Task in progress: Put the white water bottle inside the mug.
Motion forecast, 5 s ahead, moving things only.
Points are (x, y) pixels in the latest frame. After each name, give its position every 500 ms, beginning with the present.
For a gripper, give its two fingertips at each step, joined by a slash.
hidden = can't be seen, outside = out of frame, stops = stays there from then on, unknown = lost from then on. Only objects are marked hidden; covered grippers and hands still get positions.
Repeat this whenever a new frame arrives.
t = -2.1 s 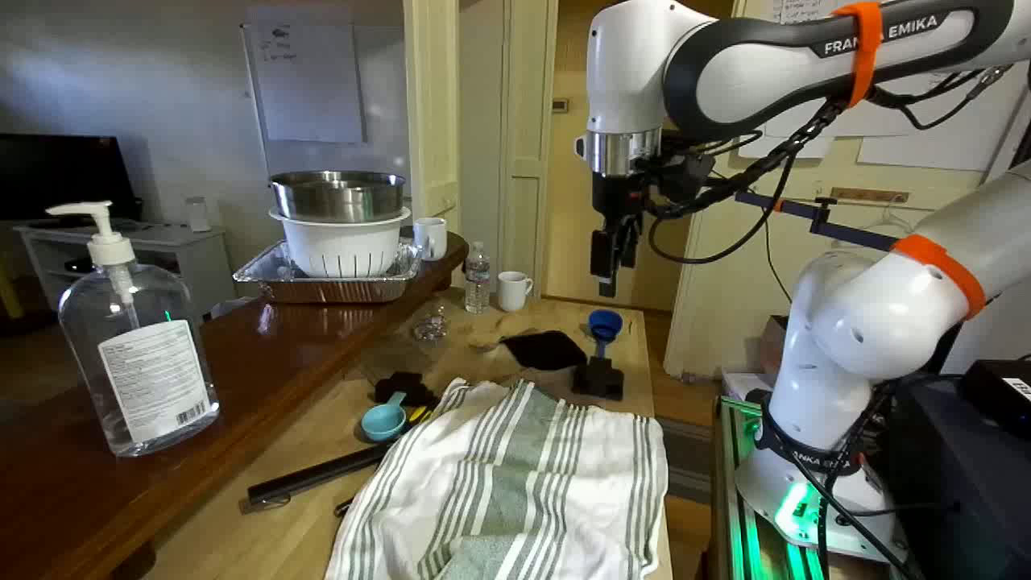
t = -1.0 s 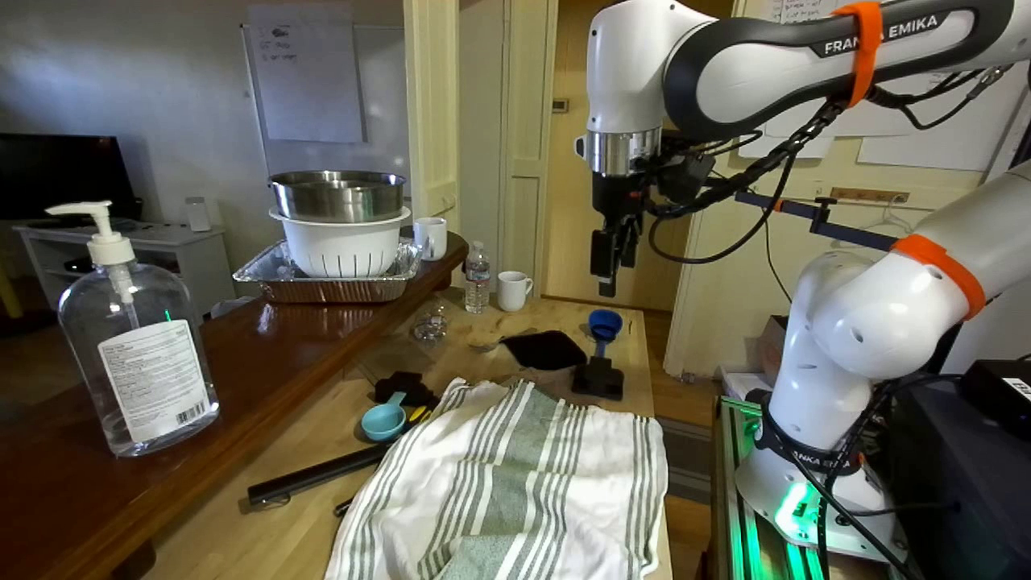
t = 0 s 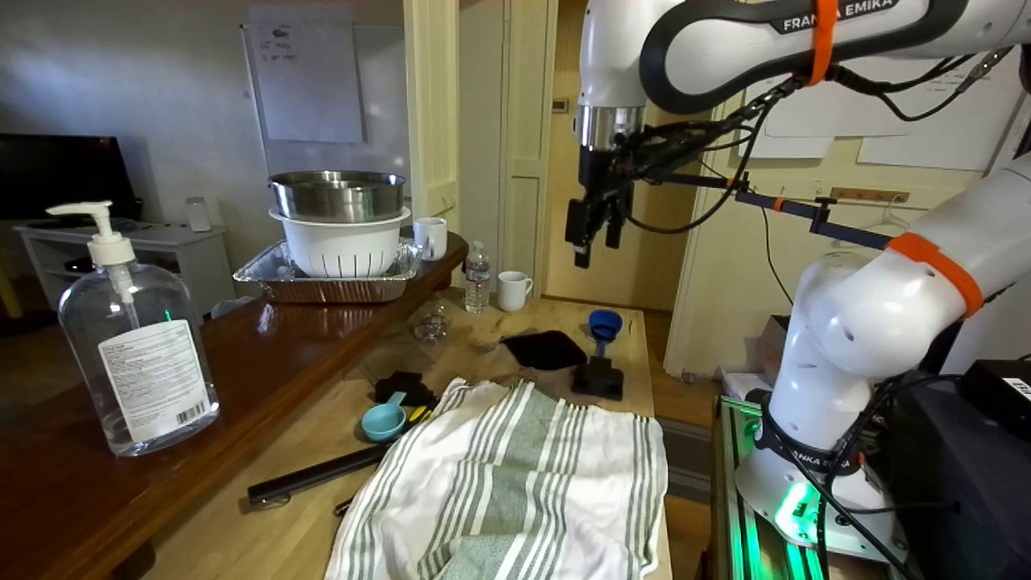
gripper: (610, 248)/(583, 267) (564, 204)/(531, 208) (546, 170)/(518, 173) (544, 168)/(515, 171) (541, 175)/(513, 176) (521, 183)/(496, 182) (509, 199)/(488, 197) (510, 205)/(489, 203) (507, 206)/(486, 208) (498, 218)/(481, 224) (497, 228)/(481, 236)

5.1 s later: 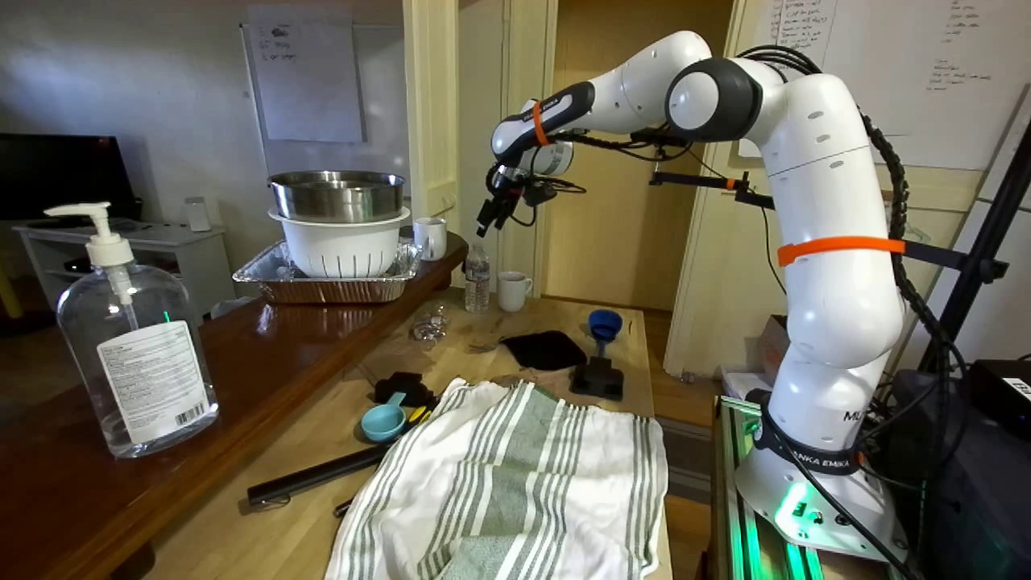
clear plastic water bottle: (477, 279) (477, 279) (477, 279) (477, 279) (477, 279) (476, 279) (478, 280) (487, 281) (503, 276) (513, 257) (514, 230)
gripper: (497, 229)/(481, 237) (489, 238)/(476, 245) (482, 243)/(473, 248) (482, 243)/(474, 248) (481, 246)/(476, 250) (479, 246)/(475, 250) (479, 245)/(476, 249) (488, 243)/(486, 247) (508, 241)/(505, 245) (519, 215)/(516, 218) (523, 190)/(519, 193)

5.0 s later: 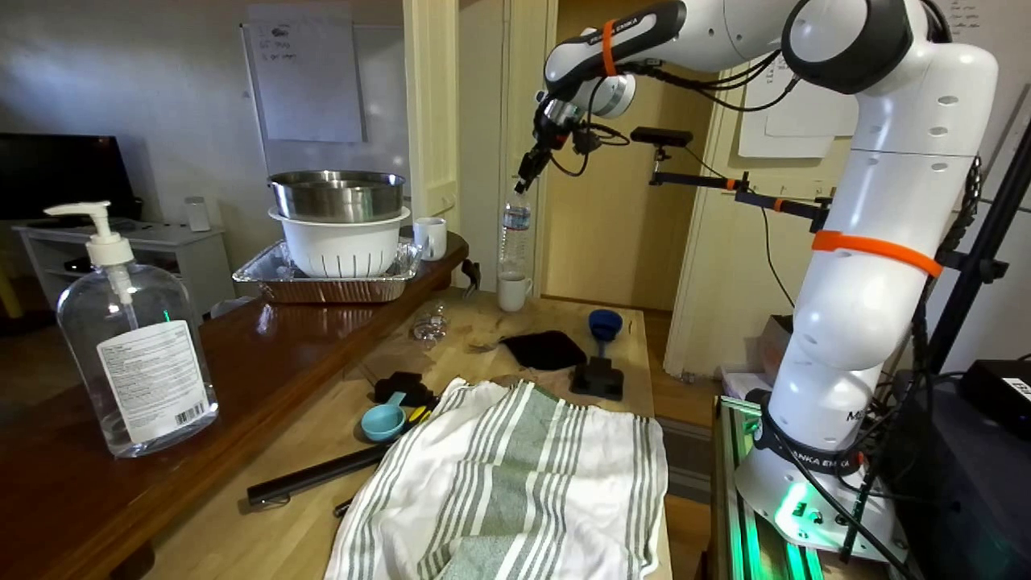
clear plastic water bottle: (514, 230) (510, 228) (509, 233) (511, 242) (511, 247) (512, 250) (512, 255) (512, 261) (512, 267) stops
gripper: (523, 190)/(519, 193) (519, 189)/(514, 191) (518, 195)/(513, 196) (519, 203)/(514, 205) (519, 209)/(514, 211) (520, 210)/(515, 212) (520, 216)/(515, 217) (520, 224)/(514, 226) (519, 230)/(514, 232) (520, 228)/(511, 232) (525, 217)/(509, 225)

